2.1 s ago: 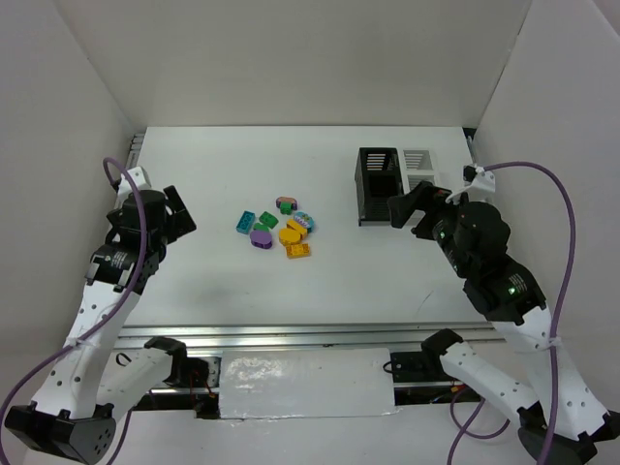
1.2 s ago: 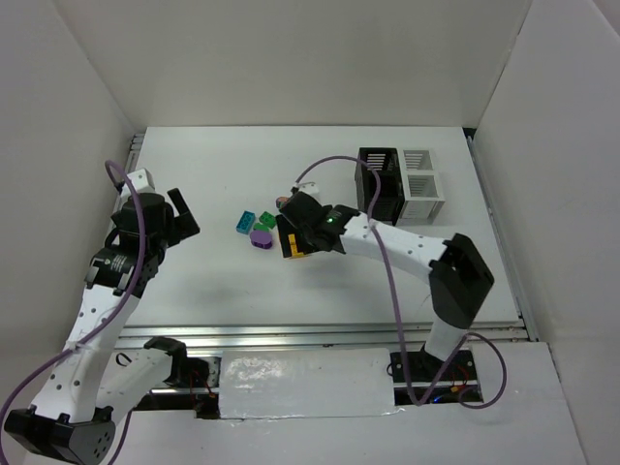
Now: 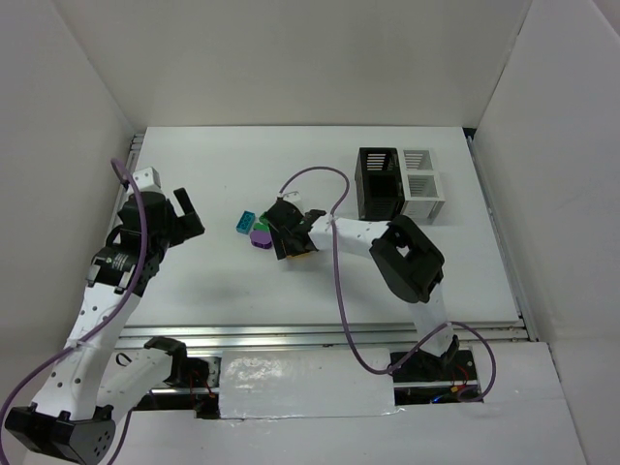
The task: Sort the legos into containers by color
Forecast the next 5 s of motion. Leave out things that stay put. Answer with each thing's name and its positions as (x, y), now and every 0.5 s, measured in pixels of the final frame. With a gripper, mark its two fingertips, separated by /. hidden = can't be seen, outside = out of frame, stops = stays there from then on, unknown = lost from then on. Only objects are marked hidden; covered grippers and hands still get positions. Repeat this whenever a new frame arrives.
yellow rectangular brick: (298, 250) hidden hidden hidden (421, 181) (418, 195) stops
yellow oval brick: hidden hidden (290, 236) (290, 236) (290, 236) (290, 236) (290, 236) (290, 236) (290, 239) (291, 245) (307, 240)
robot's right gripper: (286, 252)/(310, 246) (293, 256)/(315, 250) (343, 192)/(368, 193) (412, 167)/(434, 175) (413, 171)/(439, 180) (384, 170)/(415, 177) (294, 216)/(320, 211) (270, 239)/(290, 222) (274, 248)/(289, 233) (282, 253)/(293, 242) (287, 250)/(298, 241)

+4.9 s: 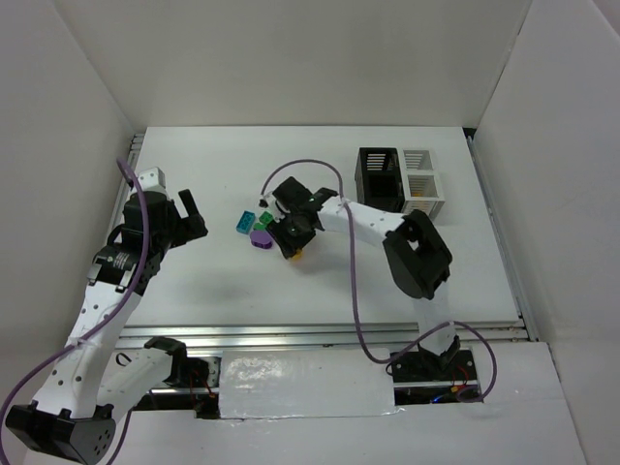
yellow oval brick: (294, 251) (400, 167) (426, 179) (419, 190) stops
long yellow brick: hidden (296, 229) (296, 229) (296, 229) (296, 229) (296, 229) (296, 229) (290, 232) (272, 237) (266, 235) (266, 235)
robot's left gripper: (166, 229)/(201, 219) (168, 229)/(203, 219) (169, 229)/(205, 219) (168, 228)/(204, 219) (168, 229)/(203, 219) (167, 229)/(203, 219) (169, 229)/(205, 220) (170, 229)/(205, 220) (234, 224)/(258, 220) (255, 221)/(270, 217) (263, 223)/(270, 221)
robot's right gripper: (286, 256)/(296, 246) (393, 157)/(409, 160) (424, 169)/(439, 176) (414, 176)/(438, 187) (330, 187)/(357, 184) (293, 233)/(318, 219) (290, 233)/(313, 218) (296, 241)/(313, 230) (271, 242)/(289, 227) (266, 235)/(286, 223) (264, 232)/(285, 219)

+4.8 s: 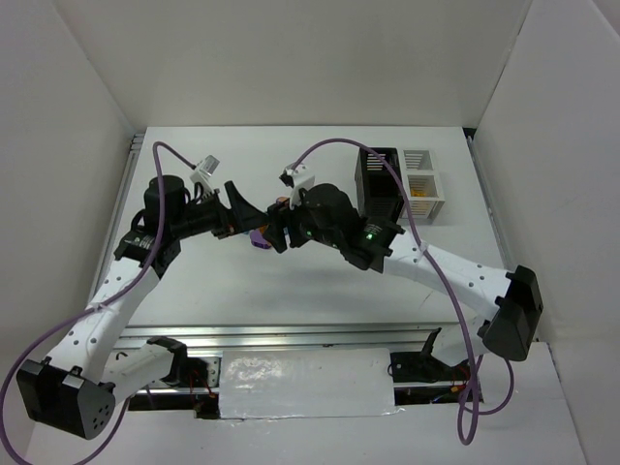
long yellow brick: (265, 233) (267, 236) (268, 247) (267, 255) (263, 251) (258, 240) (250, 238) (247, 238) (257, 236) stops
teal oval brick with flower print: hidden (282, 230) (282, 240) (282, 250) (304, 229) (346, 185) hidden hidden hidden hidden hidden
robot's left gripper: (256, 224)/(271, 219) (264, 223)/(271, 221) (270, 236)/(273, 239) (270, 244)/(269, 251) (270, 244)/(269, 251) (260, 234)/(265, 241) (240, 227)/(250, 231) (241, 228)/(251, 232) (246, 227)/(254, 232) (263, 224)/(266, 230) (263, 234)/(264, 242)
robot's right gripper: (263, 234)/(284, 221) (261, 232)/(286, 218) (284, 232)/(300, 215) (285, 256)/(286, 240) (281, 251)/(282, 244) (332, 193)/(341, 190) (385, 176)/(397, 178) (381, 178)/(397, 181) (355, 173)/(386, 176) (283, 268)/(279, 242) (261, 257)/(259, 243)

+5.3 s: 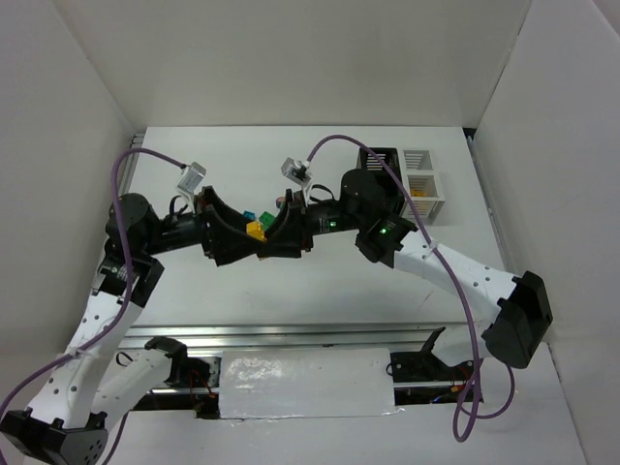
long yellow brick: (259, 238) (321, 186) hidden hidden hidden hidden hidden (421, 192) stops
teal rectangular brick: (245, 222) (245, 222) (245, 222) (245, 222) (245, 222) (245, 222) (245, 222) (245, 222) (245, 222) (244, 221) (255, 202)
robot's left gripper: (259, 225)/(265, 243) (182, 212)/(216, 206) (183, 228)/(217, 223) (187, 227)/(221, 224) (190, 228)/(224, 225) (194, 227)/(228, 220) (213, 216)/(243, 206) (223, 229)/(247, 222) (229, 226)/(250, 222) (232, 225)/(249, 222) (236, 216)/(245, 214)
robot's right gripper: (257, 250)/(257, 242) (373, 188)/(385, 191) (425, 184)/(436, 189) (422, 181)/(433, 186) (414, 179)/(438, 190) (377, 165)/(410, 175) (329, 193)/(361, 193) (318, 204)/(348, 201) (314, 208)/(343, 203) stops

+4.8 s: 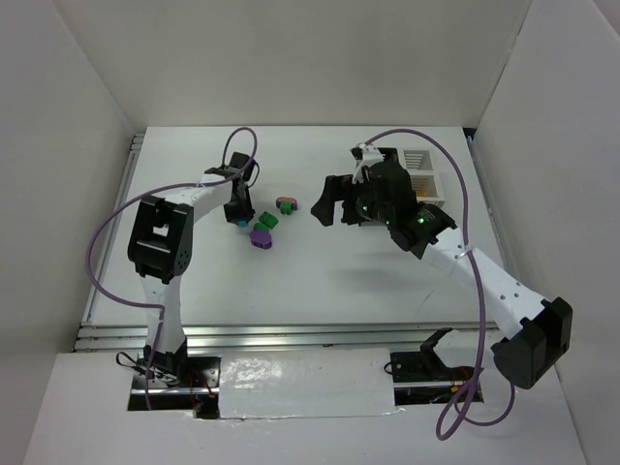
teal rectangular brick: (242, 219) (271, 182) (306, 209) hidden hidden hidden (381, 190) (381, 192) hidden hidden hidden
robot's left gripper: (236, 222)/(245, 221) (263, 190)/(271, 192) (304, 213)/(308, 221) (303, 210)/(309, 218) (265, 183)/(295, 193) (206, 211)/(242, 213) (210, 228)/(245, 230) (218, 230)/(253, 227) (239, 234)/(269, 233) (245, 228)/(273, 228) (247, 238)/(271, 238)
robot's right gripper: (312, 210)/(341, 205) (320, 196)/(348, 199) (299, 187)/(327, 191) (297, 198)/(308, 199) (339, 168)/(351, 170) (385, 163)/(398, 166) (378, 158)/(404, 164) (367, 157)/(399, 166) (330, 178)/(360, 180) (327, 186)/(358, 187) (327, 186)/(357, 187)

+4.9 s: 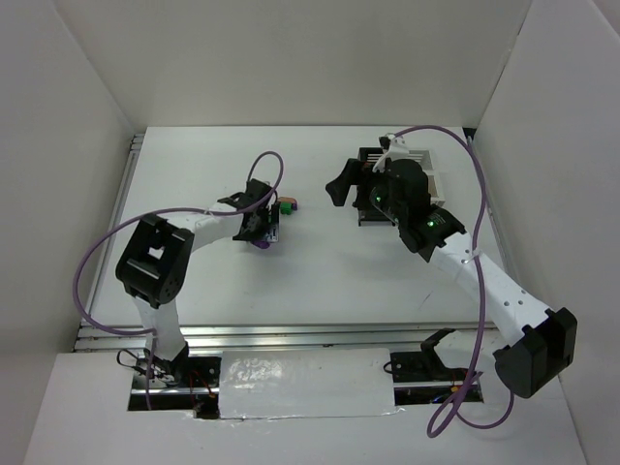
purple oval brick: (261, 239) hidden hidden (282, 235) (283, 238) (288, 236) (284, 228) (256, 231) (247, 236) (249, 236) (259, 223)
small green brick: hidden (287, 217) (290, 224) (295, 236) (296, 241) (310, 228) (358, 181) hidden hidden hidden hidden
robot's left gripper: (247, 238)/(272, 239) (253, 239)/(275, 241) (278, 225)/(295, 237) (287, 233)/(300, 250) (287, 233)/(301, 250) (289, 233)/(303, 250) (276, 223)/(295, 235) (243, 221)/(266, 228) (236, 235)/(259, 244) (239, 235)/(262, 244) (252, 219)/(273, 228)
robot's right gripper: (327, 186)/(357, 187) (326, 187)/(355, 188) (298, 199)/(323, 198) (285, 228)/(296, 226) (286, 230)/(297, 228) (297, 222)/(306, 220) (355, 167)/(368, 169) (376, 149)/(388, 151) (375, 134)/(387, 136) (368, 141)/(395, 145) (329, 149)/(355, 150)

